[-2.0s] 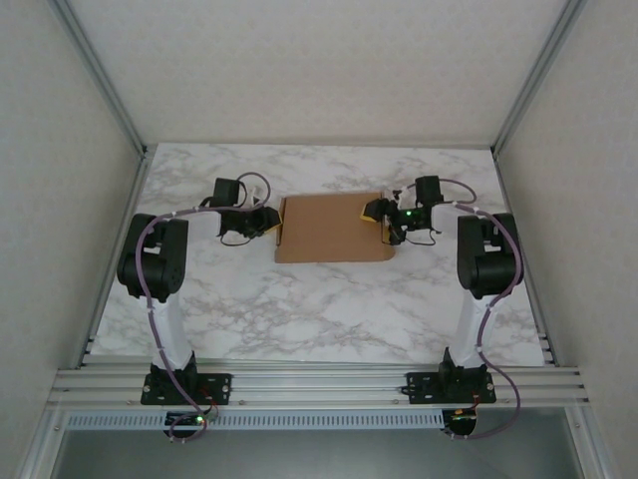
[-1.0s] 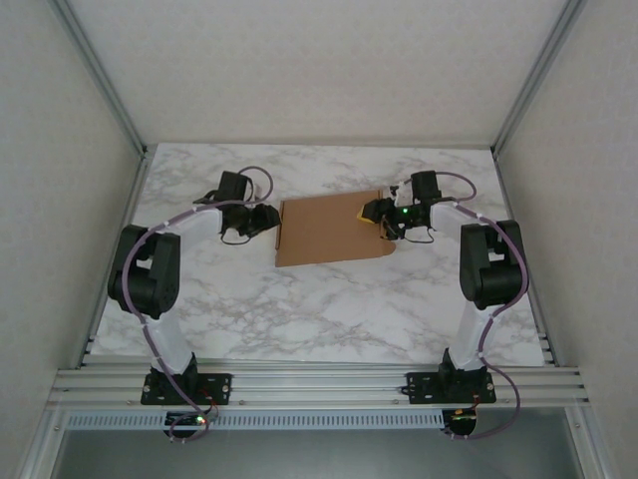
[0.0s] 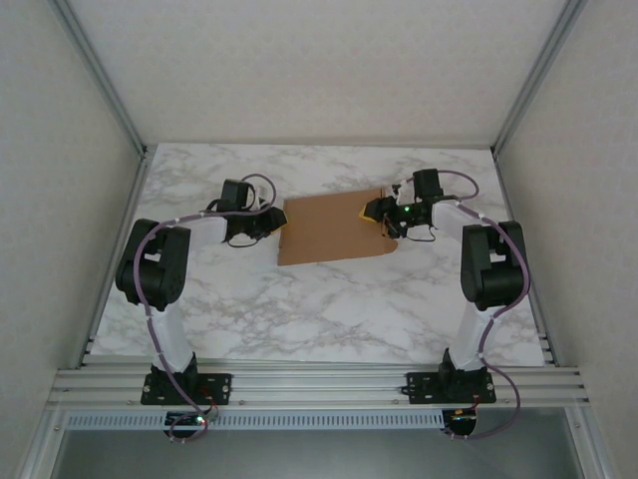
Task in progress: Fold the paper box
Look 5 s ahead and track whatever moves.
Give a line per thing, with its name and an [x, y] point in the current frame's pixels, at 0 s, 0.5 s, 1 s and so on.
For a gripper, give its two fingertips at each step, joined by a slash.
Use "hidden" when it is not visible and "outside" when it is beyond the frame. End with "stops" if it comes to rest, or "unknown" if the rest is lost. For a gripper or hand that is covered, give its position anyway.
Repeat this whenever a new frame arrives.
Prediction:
brown cardboard box: [334, 228] [328, 233] [327, 232] [326, 233] [325, 228] [323, 224] [320, 218] [314, 213] [308, 208] [306, 225] [304, 243]
robot's left gripper: [284, 225]/[287, 223] [270, 222]/[279, 218] [300, 223]/[317, 237] [314, 241]/[327, 257] [317, 235]/[329, 252] [318, 236]/[328, 253] [314, 228]/[325, 246] [311, 223]/[317, 232] [304, 219]/[310, 229] [303, 215]/[309, 227] [303, 240]/[306, 254]
robot's right gripper: [362, 218]/[371, 228] [356, 223]/[366, 233] [355, 224]/[363, 237] [354, 225]/[363, 238] [354, 223]/[362, 235] [351, 221]/[358, 234] [350, 219]/[355, 233] [347, 212]/[350, 226] [346, 208]/[353, 237] [386, 214]/[400, 241] [390, 232]/[410, 252]

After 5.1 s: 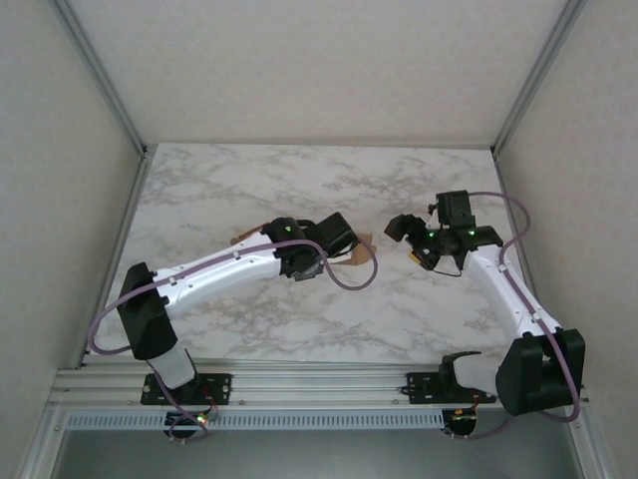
brown cardboard box: [304, 246] [307, 255] [308, 257] [303, 255] [305, 256] [319, 271] [320, 276] [318, 278] stops
robot's left gripper: [305, 244]/[308, 258] [312, 254]/[314, 268] [314, 255]/[316, 269] [312, 250]/[313, 269] [316, 233]/[318, 256] [316, 217]/[323, 240] [314, 226]/[323, 246] [307, 203]/[322, 217] [262, 183]/[264, 183] [229, 207]/[250, 212] [223, 222]/[243, 233]
robot's right gripper: [389, 234]/[409, 254] [383, 246]/[399, 262] [343, 229]/[343, 229] [316, 247]/[317, 248] [313, 250]/[316, 252] [316, 236]/[327, 241] [313, 242]/[323, 246] [314, 243]/[323, 245] [339, 225]/[339, 225] [381, 229]/[396, 224] [393, 278]/[403, 260]

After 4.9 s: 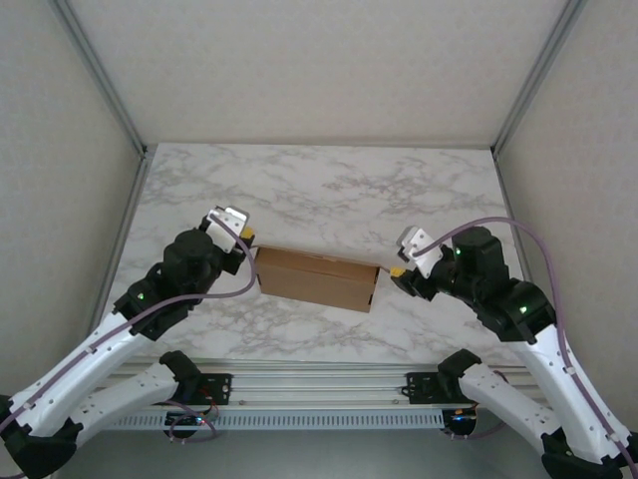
brown cardboard box: [316, 278] [316, 278] [316, 278] [316, 278] [316, 278] [316, 278] [316, 278] [316, 276] [317, 273] [311, 266] [307, 257]
robot's left gripper: [224, 217]/[245, 228] [212, 234]/[233, 250] [216, 254]/[233, 272] [232, 249]/[245, 266] [237, 241]/[247, 254] [245, 241]/[252, 251] [248, 240]/[251, 245] [251, 243]/[252, 244] [251, 244]/[251, 244] [248, 240]/[249, 240] [246, 237]/[246, 237]
robot's right gripper: [393, 269]/[405, 251] [386, 287]/[394, 269] [383, 273]/[391, 255] [382, 276]/[390, 260] [380, 276]/[388, 262] [381, 274]/[388, 261] [381, 274]/[388, 261] [381, 271]/[385, 264] [383, 262]/[383, 262] [378, 255]/[378, 255] [371, 241]/[371, 241]

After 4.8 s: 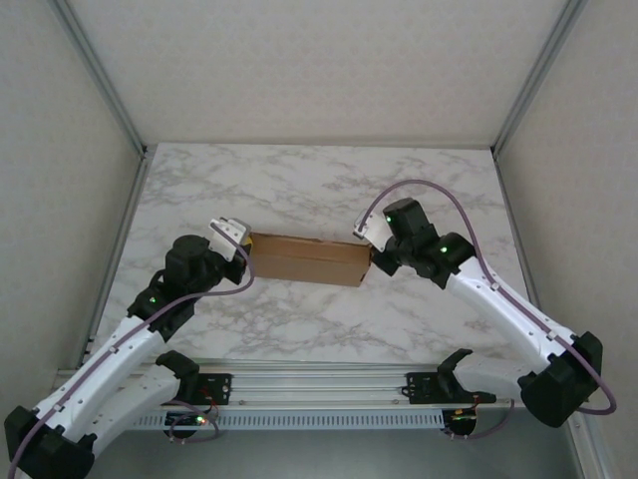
robot's right gripper: [374, 245]/[374, 245] [367, 238]/[367, 237] [362, 242]/[366, 237] [362, 239]/[368, 235] [359, 237]/[367, 234] [362, 230]/[362, 230] [360, 224]/[360, 224] [362, 231]/[362, 231] stops

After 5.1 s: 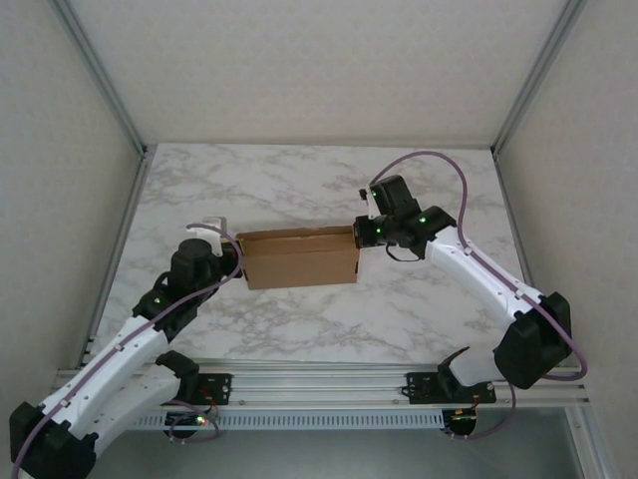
robot's left gripper: [235, 241]/[235, 241] [234, 245]/[234, 245] [234, 244]/[234, 244] [233, 253]/[234, 253] [232, 254]/[232, 254] [234, 253]/[234, 253] [234, 253]/[234, 253] [234, 255]/[234, 255] [227, 261]/[235, 259] [221, 262]/[238, 257] [203, 258]/[219, 251]
robot's right gripper: [358, 233]/[358, 233] [358, 237]/[359, 237] [358, 237]/[360, 237] [357, 248]/[360, 247] [354, 252]/[369, 248] [346, 248]/[366, 243] [344, 237]/[365, 238] [344, 242]/[362, 243] stops

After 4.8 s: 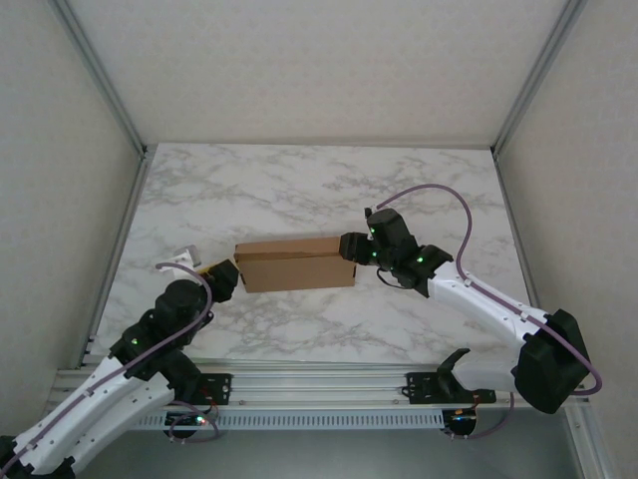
robot's left gripper: [216, 265]/[229, 259] [192, 249]/[214, 239] [211, 240]/[237, 231] [220, 266]/[237, 256] [222, 269]/[237, 259] [221, 264]/[238, 254] [219, 255]/[239, 247] [218, 248]/[241, 241] [224, 243]/[242, 239] [233, 243]/[248, 240] [236, 246]/[247, 243]
robot's right gripper: [345, 244]/[362, 246] [345, 244]/[362, 246] [345, 244]/[362, 246] [345, 246]/[362, 247] [345, 246]/[364, 248] [350, 251]/[364, 251] [349, 251]/[364, 251] [349, 251]/[367, 251] [356, 247]/[368, 248] [357, 254]/[367, 255] [357, 257]/[367, 259]

